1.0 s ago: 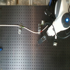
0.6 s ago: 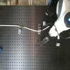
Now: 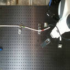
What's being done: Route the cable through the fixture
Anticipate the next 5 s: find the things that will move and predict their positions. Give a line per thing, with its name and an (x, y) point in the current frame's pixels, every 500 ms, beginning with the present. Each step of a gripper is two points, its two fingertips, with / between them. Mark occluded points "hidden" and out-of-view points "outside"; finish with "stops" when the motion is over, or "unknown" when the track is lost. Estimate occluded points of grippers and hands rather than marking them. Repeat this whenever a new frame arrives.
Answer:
white cable with colored markers: (34, 30) (34, 30) (34, 31) (34, 31) (34, 31) (34, 31) (34, 30) (34, 30) (34, 26) (35, 24) (35, 24)
robot's right gripper: (56, 28)/(57, 28) (56, 25)/(56, 24) (53, 23)/(53, 23) (53, 24)/(53, 24) (52, 24)/(53, 24) (52, 25)/(53, 24) (52, 25)/(53, 25) (54, 26)/(54, 26) (57, 26)/(57, 25) (56, 23)/(57, 23) (56, 23)/(57, 23)

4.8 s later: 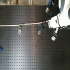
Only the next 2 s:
robot's right gripper: (56, 23)/(57, 23) (56, 22)/(56, 22) (55, 21)/(56, 20) (55, 20)/(55, 19) (53, 22)/(54, 22)

